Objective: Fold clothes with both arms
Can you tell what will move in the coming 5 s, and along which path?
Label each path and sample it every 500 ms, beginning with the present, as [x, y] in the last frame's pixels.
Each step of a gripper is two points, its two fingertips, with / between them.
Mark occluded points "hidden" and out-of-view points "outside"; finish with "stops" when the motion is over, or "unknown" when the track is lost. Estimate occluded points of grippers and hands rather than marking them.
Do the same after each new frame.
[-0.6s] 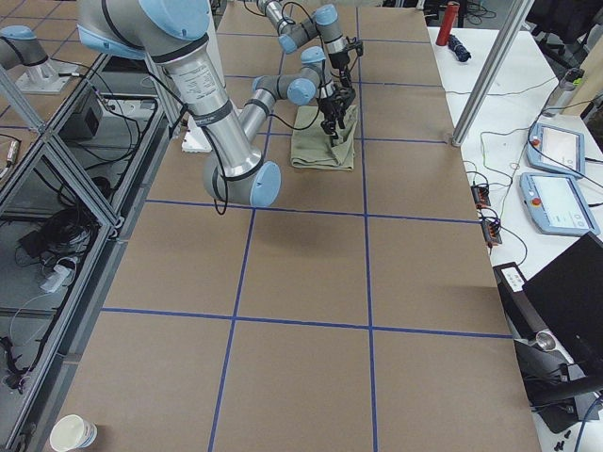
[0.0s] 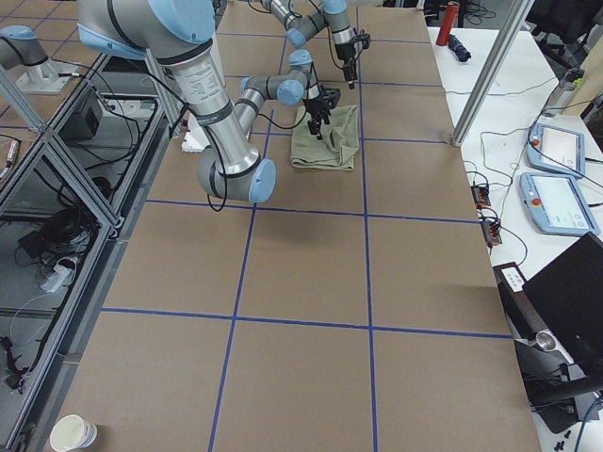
robot's left gripper: [355, 81]/[353, 90] [355, 82]/[352, 90] [355, 82]/[352, 90] [354, 82]/[351, 91] [356, 67]/[348, 77] [355, 31]/[345, 41] [346, 18]/[339, 27] [341, 3]/[334, 12] outside outside outside
robot's right gripper: [328, 126]/[321, 140] [337, 142]/[331, 155] [371, 162]/[364, 173] [379, 155]/[375, 168] [390, 170]/[391, 186] [386, 220]/[392, 242] [354, 272]/[359, 300] [337, 290]/[340, 319] [334, 292]/[337, 322] [334, 292]/[337, 321] [334, 287]/[337, 316]

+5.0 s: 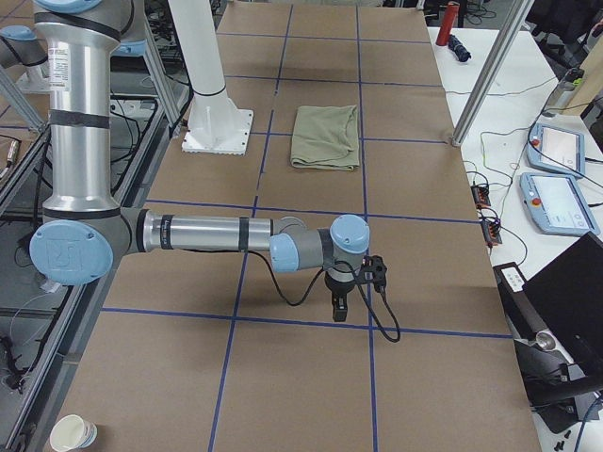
robot's right gripper: [334, 287]/[337, 317] [333, 276]/[335, 306] [323, 283]/[325, 314] [319, 286]/[321, 318] stops

